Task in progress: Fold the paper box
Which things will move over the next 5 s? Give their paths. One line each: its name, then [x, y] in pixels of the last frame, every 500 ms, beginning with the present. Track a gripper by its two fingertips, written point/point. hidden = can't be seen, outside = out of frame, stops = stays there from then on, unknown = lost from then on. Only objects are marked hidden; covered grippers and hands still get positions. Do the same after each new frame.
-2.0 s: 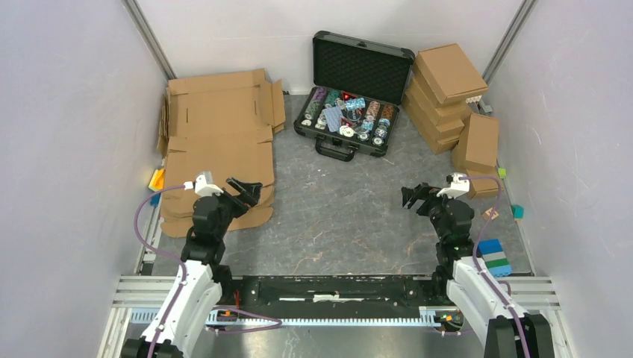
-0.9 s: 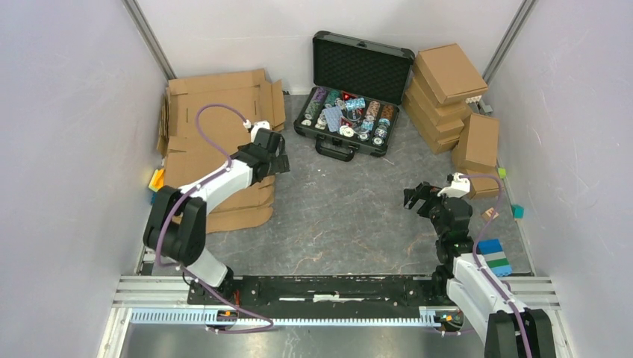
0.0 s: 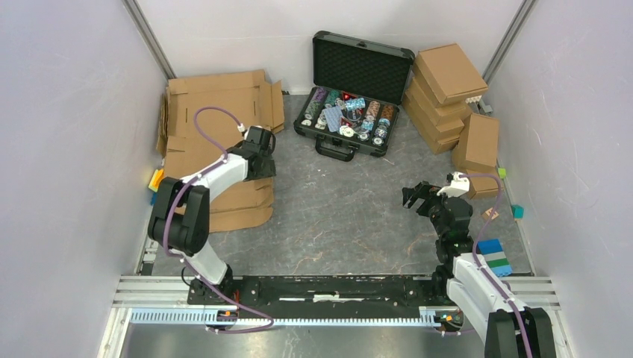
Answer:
brown cardboard box blank: [220, 148] [220, 148] [218, 148] [217, 147] [217, 147] [222, 150] [247, 156] [283, 163] [283, 163] [284, 164] [291, 170]
robot's left gripper: [252, 176]/[268, 174] [246, 176]/[267, 172] [254, 174]/[259, 172] [246, 169]/[246, 169] [244, 174]/[247, 174] [251, 167]/[251, 167] [304, 181]/[305, 181] [293, 175]/[312, 170] [260, 203]/[279, 194] [261, 208]/[280, 198] [262, 208]/[281, 198]
robot's right gripper: [404, 188]/[427, 193] [404, 188]/[427, 193] [404, 188]/[427, 193] [404, 188]/[427, 193] [403, 188]/[426, 193] [403, 188]/[426, 192] [392, 188]/[413, 189] [375, 195]/[392, 189] [342, 197]/[359, 189] [324, 189]/[332, 187] [349, 177]/[349, 177]

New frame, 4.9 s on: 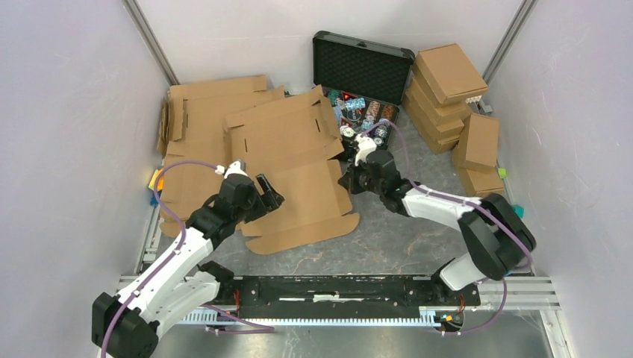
brown cardboard box blank: [290, 170] [302, 171] [314, 172] [322, 175] [325, 178] [328, 182] [330, 186] [330, 185] [329, 183] [331, 188] [330, 190]
robot's left gripper: [262, 208]/[281, 198] [259, 206]/[280, 198] [251, 186]/[272, 177] [253, 162]/[271, 155] [259, 157]/[259, 157] [261, 173]/[261, 173] [263, 184]/[263, 184] [266, 188]/[266, 188] [283, 199]/[283, 199] [278, 205]/[286, 201] [298, 193]/[321, 198]
robot's right gripper: [341, 179]/[341, 179] [373, 196]/[389, 190] [383, 206]/[409, 199] [385, 218]/[410, 216] [380, 230]/[401, 231] [380, 224]/[401, 231] [385, 227]/[401, 234] [387, 210]/[402, 213] [380, 202]/[403, 208] [386, 206]/[404, 212] [386, 198]/[405, 205]

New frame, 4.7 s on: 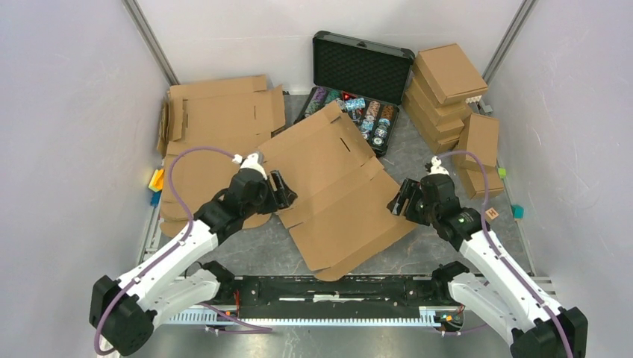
brown cardboard box blank: [332, 190] [329, 189] [326, 189] [324, 189] [323, 187] [327, 182] [346, 179] [336, 178] stops
robot's left gripper: [278, 199]/[296, 195] [326, 212]/[347, 227] [355, 241]/[371, 264] [360, 250]/[363, 255] [354, 245]/[354, 245] [371, 218]/[371, 218] [382, 178]/[382, 178] [376, 164]/[376, 164] [375, 160]/[376, 159] [344, 153]/[358, 145] [276, 176]/[297, 168]
robot's right gripper: [389, 205]/[407, 211] [384, 199]/[403, 205] [381, 199]/[401, 207] [381, 199]/[400, 207] [393, 193]/[418, 203] [419, 181]/[448, 186] [395, 193]/[420, 183] [376, 207]/[395, 195] [368, 206]/[388, 196] [374, 195]/[397, 187] [388, 187]/[401, 183]

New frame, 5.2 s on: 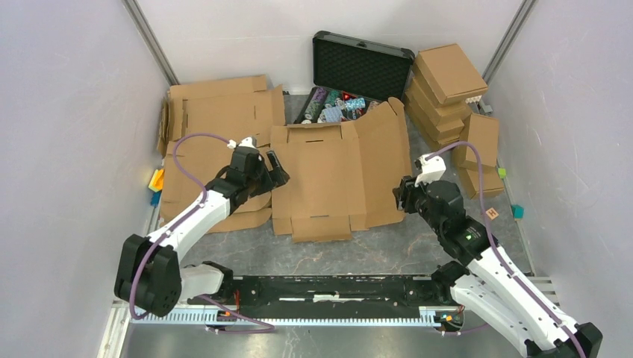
brown cardboard box blank: [339, 174] [343, 175] [341, 179] [339, 183] [337, 187] [338, 187] [338, 187] [337, 186] [335, 185] [332, 181] [331, 172]
robot's left gripper: [266, 185]/[287, 176] [265, 185]/[282, 177] [282, 178]/[282, 178] [264, 190]/[264, 190] [262, 198]/[266, 196] [260, 198]/[269, 194] [259, 199]/[268, 195] [262, 196]/[265, 195] [262, 195]/[264, 195] [261, 196]/[262, 195] [261, 184]/[261, 184]
robot's right gripper: [394, 188]/[407, 186] [403, 193]/[416, 192] [403, 193]/[416, 192] [394, 199]/[423, 194] [380, 200]/[406, 193] [402, 183]/[428, 185] [404, 174]/[428, 179] [405, 166]/[411, 167] [392, 160]/[403, 159] [398, 158]/[398, 158] [395, 143]/[395, 143]

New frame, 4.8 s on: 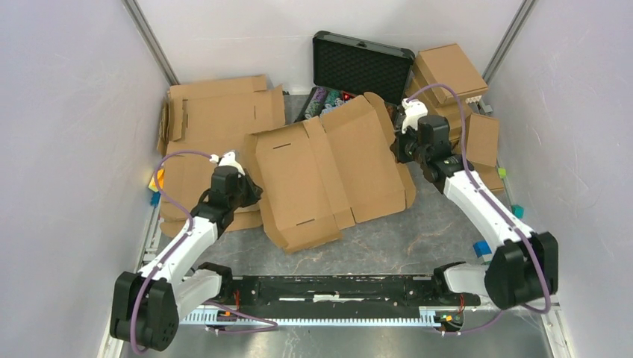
brown cardboard box blank: [329, 173] [335, 169] [338, 165] [337, 162] [337, 161] [341, 165] [340, 167] [339, 159] [342, 159] [349, 161] [355, 160]
robot's left gripper: [261, 190]/[261, 190] [267, 173]/[267, 173] [276, 178]/[276, 178] [279, 174]/[279, 174] [285, 165]/[285, 165] [275, 166]/[287, 166] [267, 160]/[277, 159] [274, 155]/[274, 155] [283, 149]/[283, 149] [287, 157]/[287, 157] [287, 157]/[287, 157]
robot's right gripper: [394, 146]/[394, 146] [399, 142]/[399, 142] [396, 160]/[396, 160] [385, 160]/[385, 160] [380, 164]/[380, 164] [399, 176]/[399, 176] [401, 176]/[401, 176] [397, 170]/[397, 170] [393, 165]/[393, 165] [395, 184]/[397, 183] [392, 193]/[409, 189]

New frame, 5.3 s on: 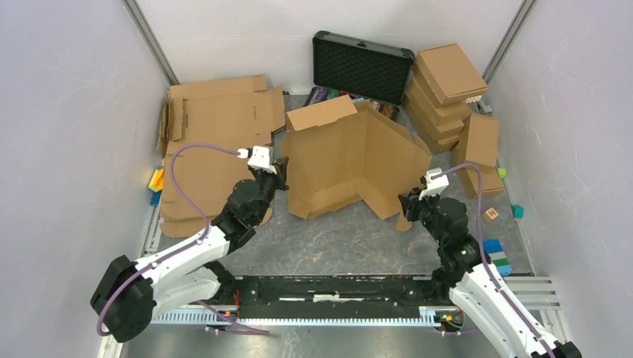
brown cardboard box blank: [354, 159] [350, 159] [349, 159] [347, 146] [360, 136] [364, 136] stops
robot's left gripper: [287, 157]/[287, 157] [282, 159]/[286, 159] [285, 179]/[293, 179] [294, 178]/[294, 178] [296, 177]/[296, 177] [298, 178]/[298, 178] [298, 176]/[298, 176] [297, 176]/[297, 176] [297, 173]/[297, 173] [297, 172]/[297, 172] [296, 167]/[296, 167]
robot's right gripper: [398, 195]/[403, 194] [395, 198]/[397, 198] [396, 200]/[397, 200] [391, 205]/[399, 202] [383, 211]/[406, 206] [379, 200]/[400, 196] [370, 195]/[391, 194] [358, 192]/[376, 197] [352, 191]/[367, 197] [352, 190]/[355, 190] [347, 190]/[349, 191]

